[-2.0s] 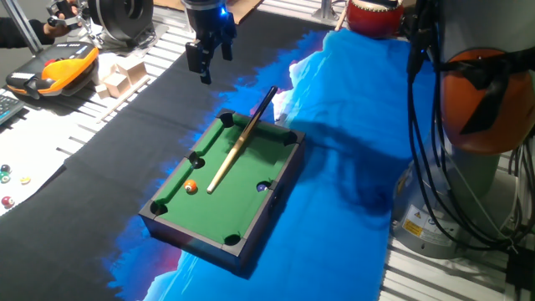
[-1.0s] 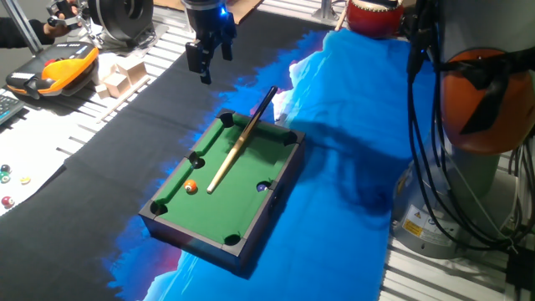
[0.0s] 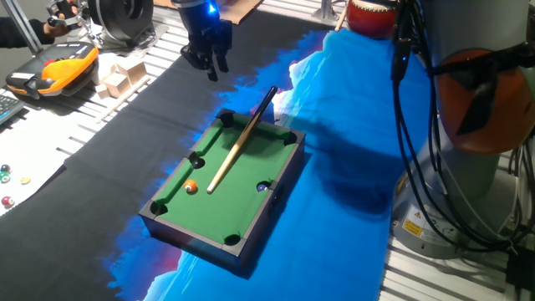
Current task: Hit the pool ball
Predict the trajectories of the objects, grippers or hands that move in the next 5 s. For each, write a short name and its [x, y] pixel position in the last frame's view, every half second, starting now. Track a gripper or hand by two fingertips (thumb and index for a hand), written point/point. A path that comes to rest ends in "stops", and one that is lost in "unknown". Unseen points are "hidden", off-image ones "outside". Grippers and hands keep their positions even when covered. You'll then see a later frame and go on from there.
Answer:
human hand: [67, 27]/[76, 10] [67, 26]/[76, 10] [67, 25]/[77, 10] [68, 24]/[77, 10] [67, 24]/[77, 9] [64, 20]/[74, 6] [58, 12]/[66, 2] outside outside outside outside

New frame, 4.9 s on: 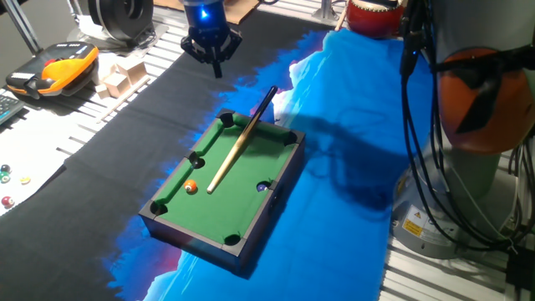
black robot gripper: [217, 78]/[220, 78] [216, 78]/[219, 78] [216, 77]/[219, 77] [226, 76]/[229, 76] [230, 77]/[240, 79] [238, 85]/[250, 87] [243, 95]/[254, 97] [246, 104]/[257, 107] [245, 107]/[262, 112] [246, 110]/[264, 116] [248, 113]/[265, 118]

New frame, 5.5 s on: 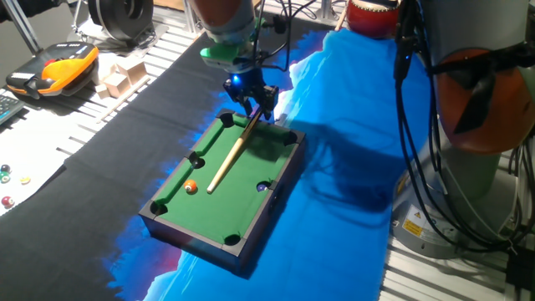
wooden pool cue with black handle: [242, 139] [243, 139] [247, 140] [246, 127] [244, 124] [242, 121] [242, 124] [238, 131] [235, 132] [230, 133] [230, 136]
orange pool ball: [191, 186] [191, 186] [191, 186] [191, 186] [191, 186] [191, 186] [190, 187] [185, 190] [181, 193] [175, 198] [173, 200]
black robot gripper: [250, 115]/[267, 120] [255, 116]/[263, 118] [257, 115]/[264, 116] [257, 107]/[263, 110] [257, 103]/[264, 106] [257, 99]/[264, 102] [257, 101]/[264, 104] [254, 108]/[261, 111] [251, 109]/[257, 113] [247, 109]/[253, 112] [247, 113]/[253, 116]

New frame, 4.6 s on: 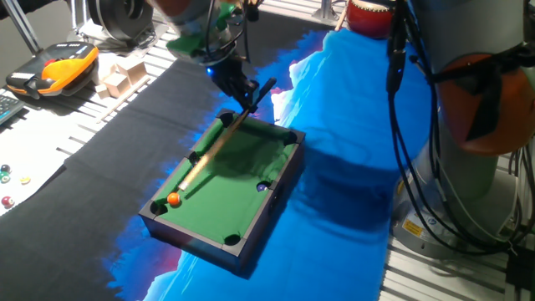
wooden pool cue with black handle: [229, 133] [228, 137] [222, 143] [221, 140] [228, 129] [236, 135] [242, 137] [242, 145] [242, 144] [242, 145] [250, 148]
orange pool ball: [174, 199] [173, 200] [166, 205] [160, 208] hidden hidden hidden hidden hidden hidden hidden
black robot gripper: [246, 109]/[252, 112] [246, 114]/[252, 117] [241, 119]/[248, 123] [240, 116]/[247, 120] [244, 105]/[251, 108] [246, 109]/[253, 111] [246, 113]/[253, 115] [240, 121]/[248, 121] [235, 122]/[242, 121] [231, 126]/[239, 125] [227, 131]/[235, 128]

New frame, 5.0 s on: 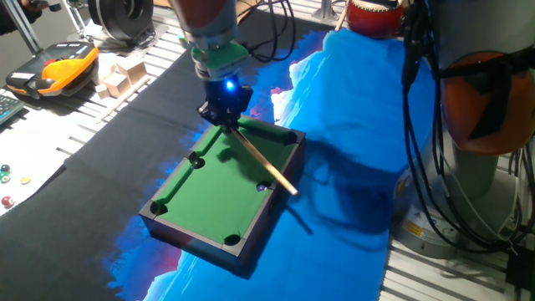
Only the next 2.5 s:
wooden pool cue with black handle: [250, 148] [246, 151] [241, 154] [239, 156] [238, 159] [237, 161]
black robot gripper: [227, 131]/[235, 128] [221, 136]/[228, 132] [217, 139]/[225, 134] [215, 138]/[225, 132] [213, 136]/[227, 127] [211, 134]/[229, 123]

